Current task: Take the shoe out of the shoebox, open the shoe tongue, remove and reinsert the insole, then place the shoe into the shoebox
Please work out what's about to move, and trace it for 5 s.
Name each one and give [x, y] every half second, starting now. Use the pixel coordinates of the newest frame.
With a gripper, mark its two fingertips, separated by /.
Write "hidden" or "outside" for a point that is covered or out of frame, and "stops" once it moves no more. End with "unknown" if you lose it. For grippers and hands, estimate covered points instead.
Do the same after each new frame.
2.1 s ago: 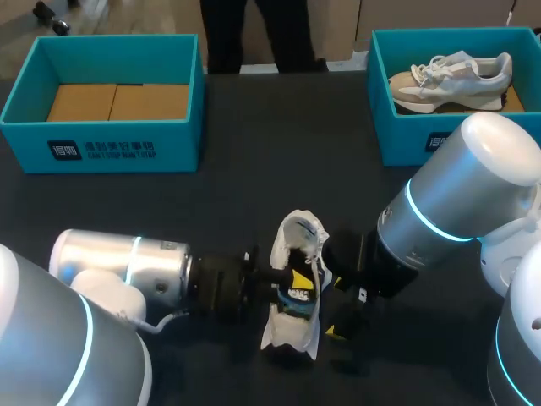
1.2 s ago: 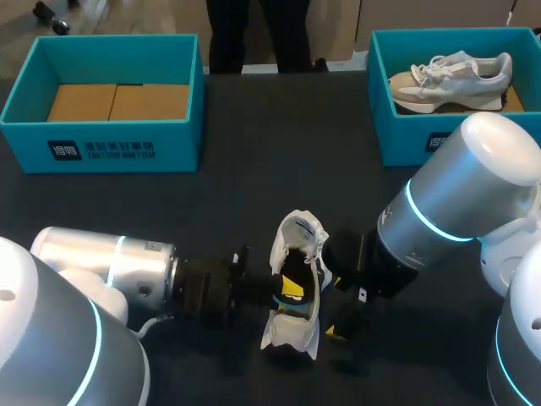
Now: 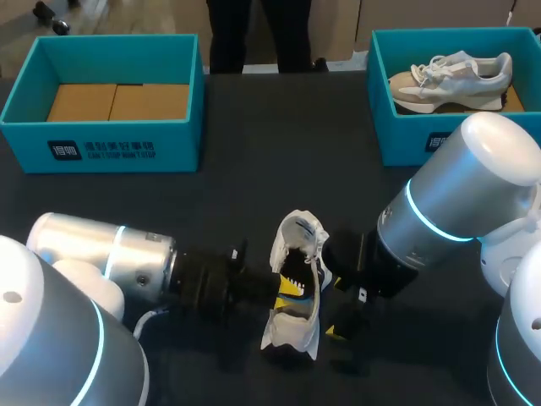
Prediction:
robot's left gripper: [299, 294]/[298, 298] [307, 291]/[306, 294] [304, 286]/[296, 305] [294, 282]/[284, 300] [281, 279]/[269, 294] [269, 268]/[258, 277] [237, 252]/[235, 253] [237, 249]/[236, 249] [240, 259]/[240, 259] [261, 267]/[260, 267] [277, 275]/[276, 275]
robot's right gripper: [333, 334]/[339, 292] [333, 334]/[339, 292] [333, 334]/[339, 292] [333, 334]/[339, 292] [352, 325]/[360, 285] [401, 313]/[404, 274] [411, 311]/[413, 271] stops

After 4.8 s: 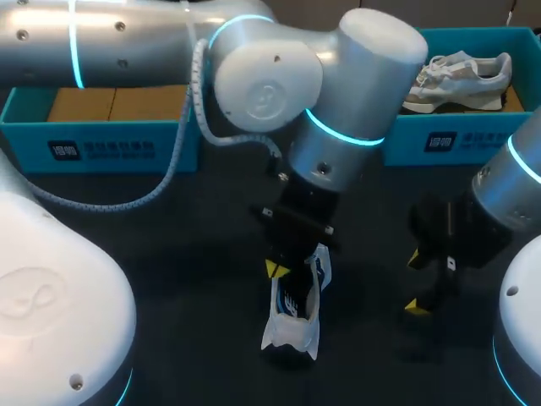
robot's left gripper: [274, 275]/[273, 274] [281, 273]/[280, 273] [284, 286]/[283, 285] [280, 293]/[280, 293] [279, 306]/[278, 306] [287, 308]/[286, 308] [285, 304]/[284, 304] [281, 302]/[280, 302] [281, 301]/[281, 301] [288, 315]/[288, 314] [293, 301]/[292, 301]
robot's right gripper: [411, 311]/[413, 271] [411, 311]/[413, 271] [442, 305]/[442, 266] [463, 305]/[462, 265] stops

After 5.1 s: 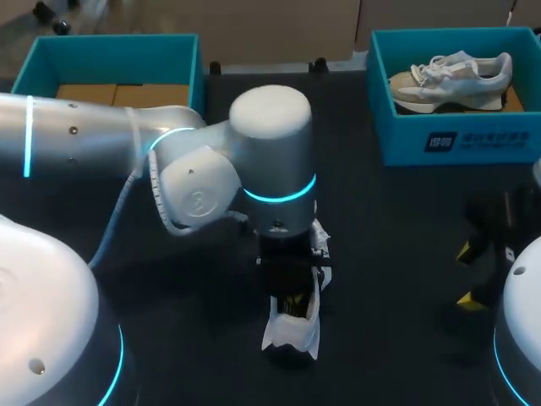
robot's left gripper: [295, 298]/[294, 298] [286, 306]/[285, 306] [296, 320]/[295, 320] [301, 304]/[301, 304] [302, 299]/[301, 299] [296, 288]/[296, 288] [302, 290]/[284, 287] [316, 288]/[272, 283] [319, 273]/[272, 269] [321, 252]/[273, 249] [316, 227]/[268, 225]

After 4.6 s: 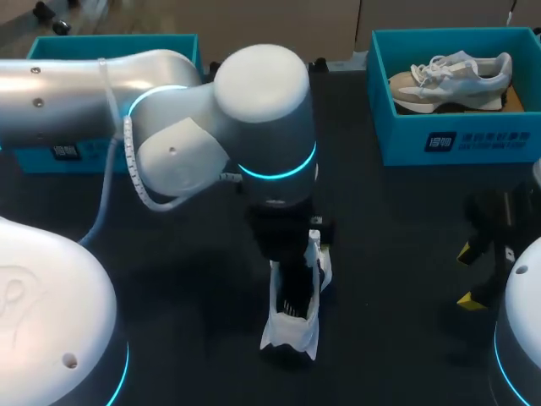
robot's left gripper: [320, 246]/[272, 244] [316, 225]/[268, 222] [310, 223]/[284, 221] [311, 215]/[291, 214] [314, 207]/[295, 207] [306, 221]/[293, 221] [296, 247]/[282, 246] [307, 237]/[293, 236] [297, 261]/[283, 260] [306, 261]/[292, 260] [303, 276]/[288, 274]

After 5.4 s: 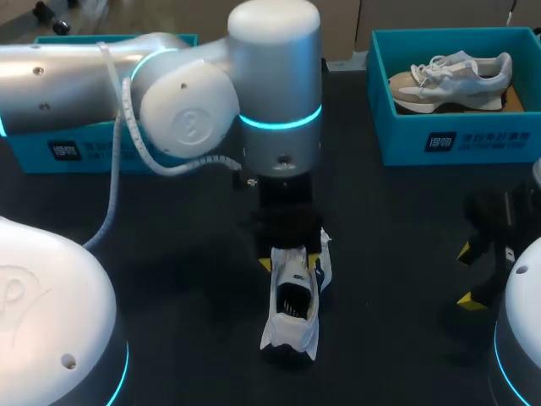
white sneaker with dark logo: [296, 284] [296, 284] [296, 284] [296, 284] [296, 284] [296, 284] [296, 284] [297, 272] [298, 252] [285, 215] [253, 152]
robot's left gripper: [305, 264]/[273, 267] [313, 260]/[262, 269] [303, 249]/[262, 277] [292, 274]/[270, 315] [299, 298]/[286, 344] [296, 315]/[288, 362] [294, 321]/[286, 368] [293, 339]/[290, 358] [297, 332]/[296, 341] [277, 273]/[276, 281] [243, 211]/[243, 219]

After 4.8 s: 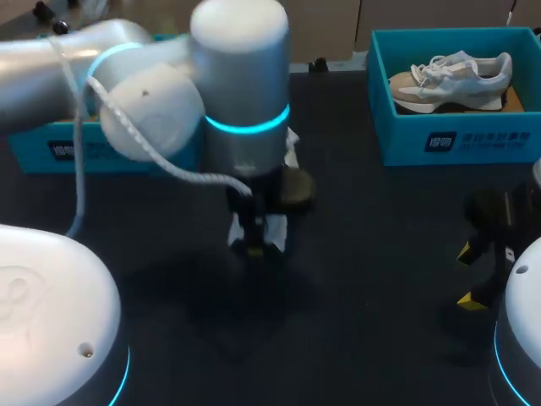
white sneaker with dark logo: [265, 178] [237, 112] [238, 102] [166, 42] [140, 22] [113, 12] [87, 10] [79, 17] [76, 21] [78, 31] [86, 48]
robot's left gripper: [256, 241]/[256, 249] [228, 167]/[227, 174] [228, 157]/[228, 164] [146, 74]/[144, 80] [130, 67]/[128, 73] [80, 44]/[77, 50] [51, 47]/[47, 52] [34, 51]/[27, 56] [19, 48]/[11, 51] [10, 43]/[1, 45] [20, 58]/[11, 57]

